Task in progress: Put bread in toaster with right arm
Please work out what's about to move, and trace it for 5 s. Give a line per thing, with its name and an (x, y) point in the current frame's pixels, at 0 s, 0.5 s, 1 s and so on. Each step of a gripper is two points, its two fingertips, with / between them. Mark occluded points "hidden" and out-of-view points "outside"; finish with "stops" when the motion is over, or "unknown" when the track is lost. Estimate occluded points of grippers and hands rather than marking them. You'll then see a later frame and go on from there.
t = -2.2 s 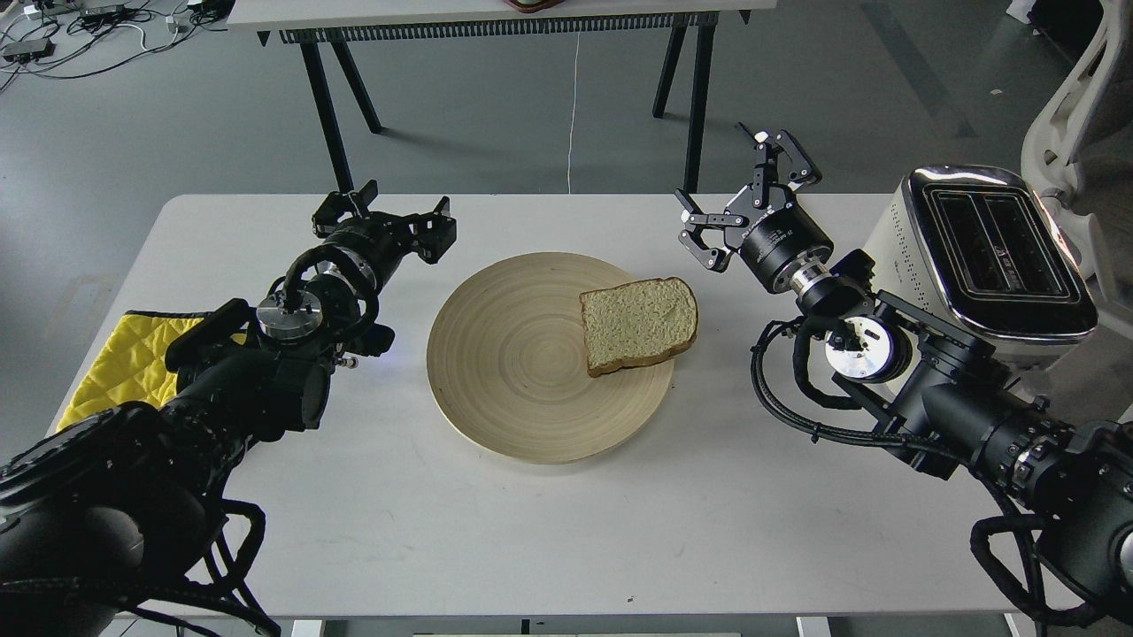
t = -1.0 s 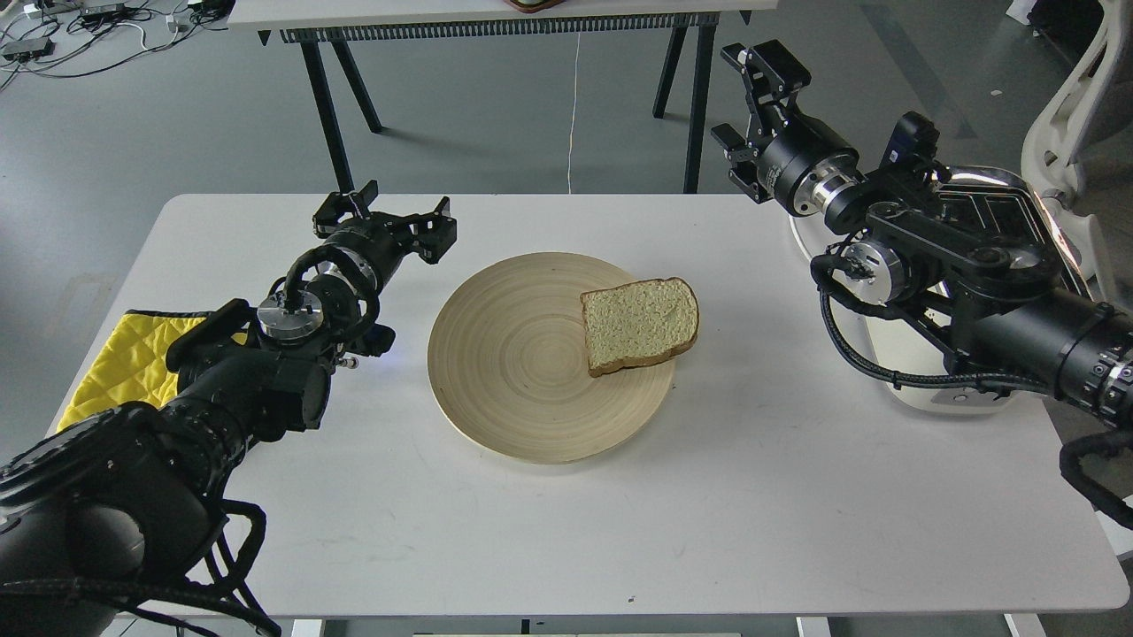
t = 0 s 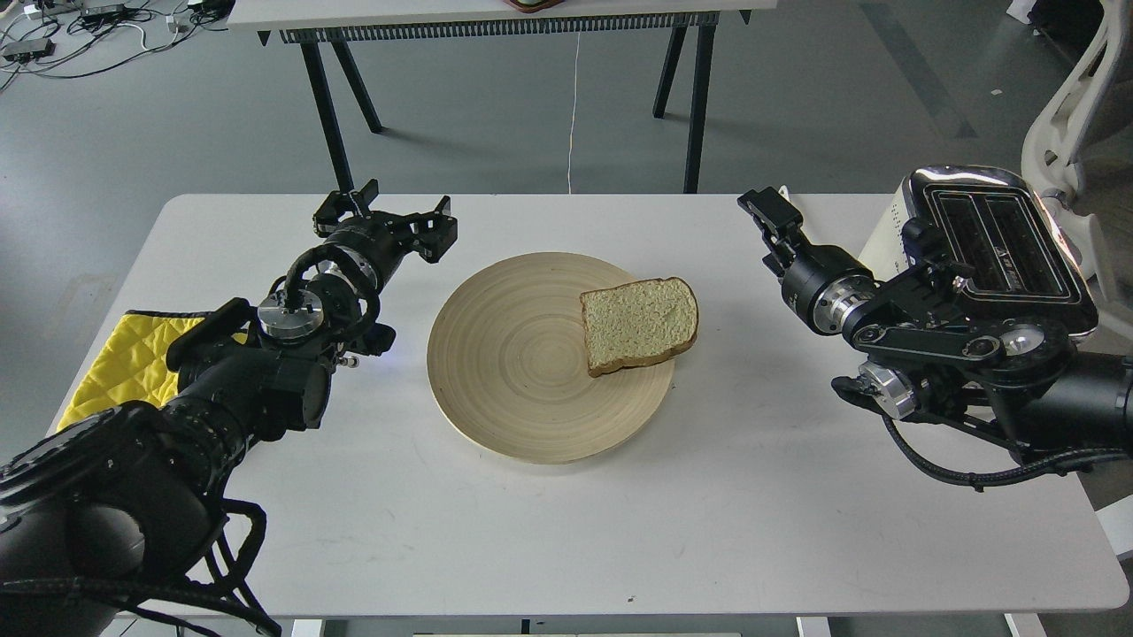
slice of bread: (637, 326) (637, 326) (637, 326) (637, 326) (637, 326) (637, 326) (636, 326) (618, 266) (645, 180) (877, 35) (1036, 73)
robot's right gripper: (752, 195)/(774, 249) (709, 252)/(736, 299) (698, 283)/(723, 314) (689, 289)/(713, 319) (691, 291)/(710, 313) (689, 292)/(703, 309) (691, 298)/(696, 304) (685, 276)/(685, 277) (673, 163)/(673, 163) outside outside

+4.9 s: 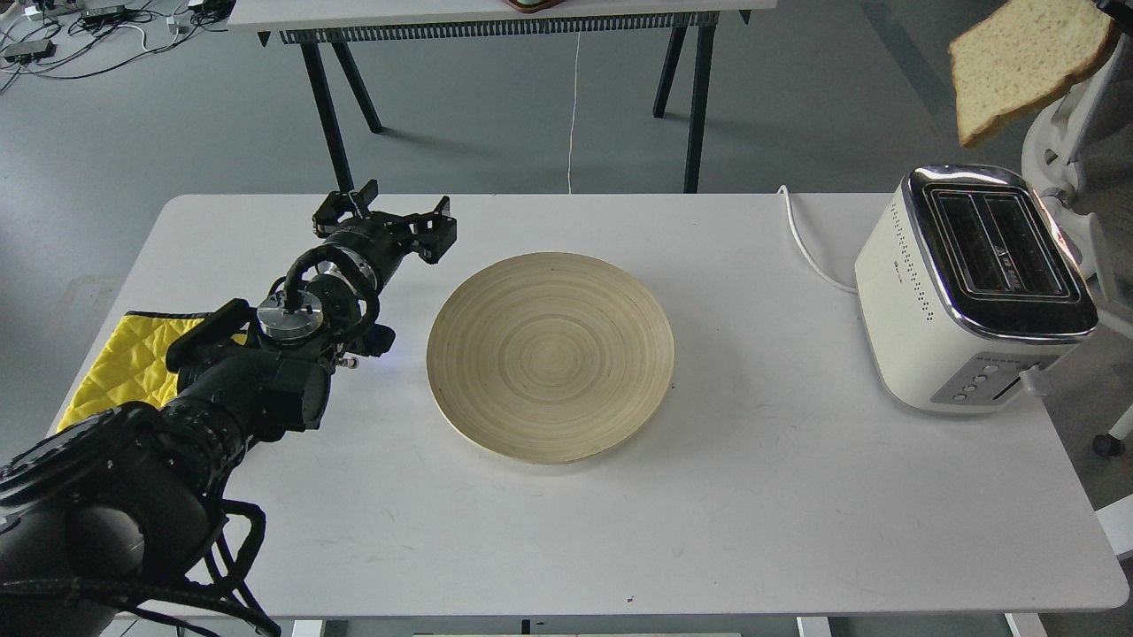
slice of bread: (1029, 60) (1073, 137) (1058, 190) (1042, 194) (1032, 193) (1028, 205) (1018, 220) (982, 242) (967, 230) (967, 230) hidden
robot's right gripper: outside outside outside (1113, 132)/(1113, 132) (1107, 127)/(1107, 127) (1095, 154)/(1096, 154) (1091, 167)/(1091, 168) (986, 200)/(1039, 220) (989, 123)/(1053, 165) outside/(919, 83) (742, 72)/(696, 147)

